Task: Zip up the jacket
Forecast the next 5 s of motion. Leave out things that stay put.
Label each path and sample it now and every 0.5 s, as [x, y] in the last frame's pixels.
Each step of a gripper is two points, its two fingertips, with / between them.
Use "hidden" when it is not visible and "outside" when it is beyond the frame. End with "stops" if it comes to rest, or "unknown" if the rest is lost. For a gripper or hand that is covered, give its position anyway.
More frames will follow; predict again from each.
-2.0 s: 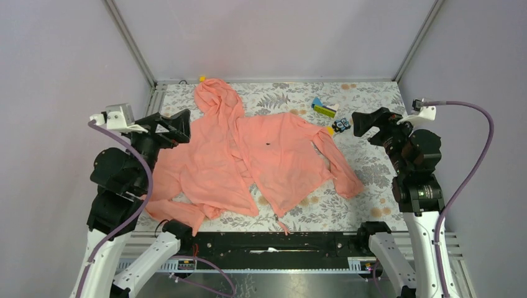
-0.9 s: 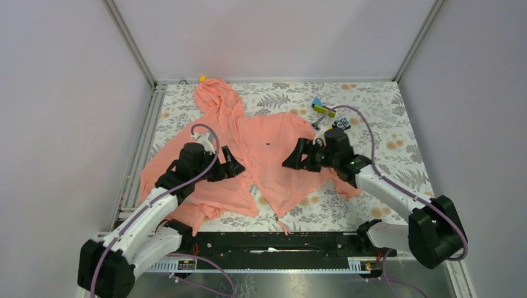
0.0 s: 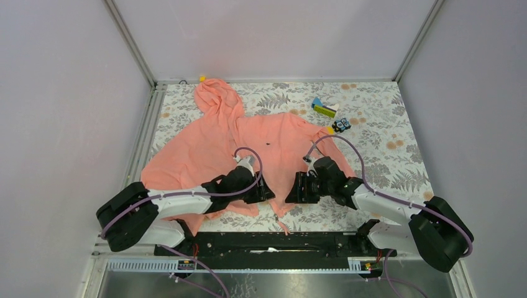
robot's left gripper: [266, 196]/[274, 195] [264, 202]/[275, 197] [274, 198]/[281, 194] [279, 196]/[280, 196] [280, 195]/[280, 195] [280, 192]/[280, 192] [281, 191]/[282, 191] [282, 189]/[282, 189] [273, 184]/[278, 183] [253, 184]/[269, 180] [242, 204]/[254, 198]
robot's right gripper: [286, 201]/[294, 202] [287, 204]/[296, 205] [289, 198]/[300, 198] [286, 187]/[293, 184] [280, 198]/[286, 193] [279, 198]/[285, 192] [281, 199]/[286, 195] [281, 198]/[286, 194] [282, 193]/[282, 193] [279, 186]/[279, 186] [280, 183]/[280, 183]

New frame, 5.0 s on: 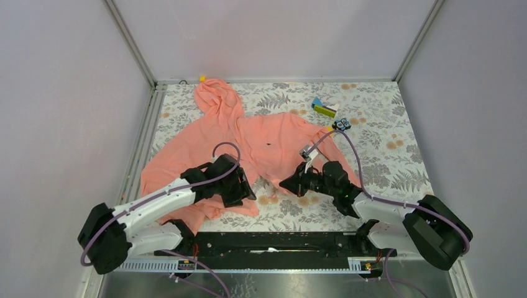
robot's left gripper: [243, 203]/[255, 197] [244, 207]/[255, 199] [245, 211]/[251, 205] [244, 214]/[252, 208] [248, 204]/[249, 203] [247, 188]/[247, 188] [247, 178]/[247, 178] [246, 177]/[246, 177] [244, 186]/[244, 186] [250, 195]/[260, 191] [264, 187]/[272, 185]
robot's right gripper: [280, 183]/[280, 183] [284, 182]/[284, 182] [287, 181]/[287, 181] [287, 181]/[287, 181] [286, 184]/[286, 184] [268, 188]/[268, 188] [261, 191]/[261, 191] [261, 184]/[261, 184] [273, 193]/[273, 193] stops

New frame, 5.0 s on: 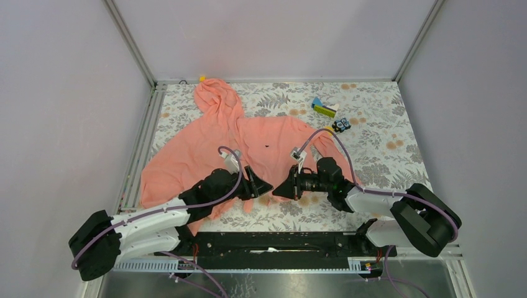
robot's left gripper: [264, 187]/[272, 186] [270, 182]/[270, 182] [268, 179]/[268, 179] [267, 179]/[268, 179] [267, 179]/[267, 179] [262, 178]/[269, 174] [262, 190]/[270, 186] [276, 192]/[276, 192] [276, 186]/[276, 186] stops
robot's right gripper: [272, 192]/[272, 192] [274, 193]/[275, 191] [272, 193]/[285, 184] [265, 189]/[279, 180] [265, 187]/[275, 181] [272, 187]/[272, 187] [270, 201]/[270, 201] [269, 204]/[270, 200] [277, 202]/[292, 199] [278, 201]/[290, 196] [275, 197]/[275, 197]

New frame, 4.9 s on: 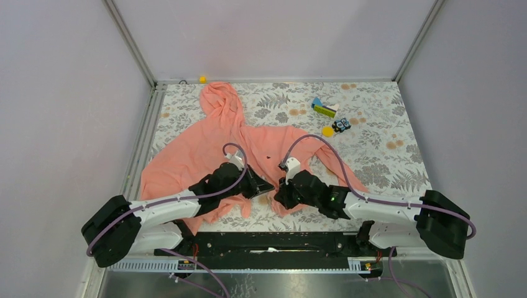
robot's right gripper: [275, 197]/[275, 197] [274, 204]/[274, 204] [274, 204]/[277, 201] [271, 199]/[286, 194] [271, 196]/[283, 190] [267, 198]/[279, 192] [269, 194]/[279, 190] [270, 193]/[280, 189] [272, 193]/[277, 191] [271, 192]/[271, 192] [266, 194]/[273, 190]

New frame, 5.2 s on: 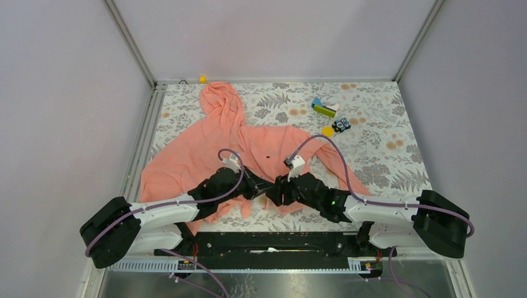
robot's left gripper: [274, 185]/[274, 184] [273, 185]/[273, 185] [270, 184]/[273, 181] [246, 196]/[259, 190] [236, 206]/[248, 206] [237, 203]/[249, 204] [240, 207]/[245, 208] [246, 204]/[246, 204] [252, 188]/[253, 188] stops
robot's right gripper: [266, 193]/[275, 188] [267, 192]/[276, 188] [270, 190]/[270, 190] [269, 200]/[269, 200] [272, 200]/[272, 200] [273, 200]/[273, 200] [273, 200]/[273, 200] [270, 201]/[270, 201] [260, 199]/[260, 199] [260, 196]/[260, 196] [262, 194]/[262, 194]

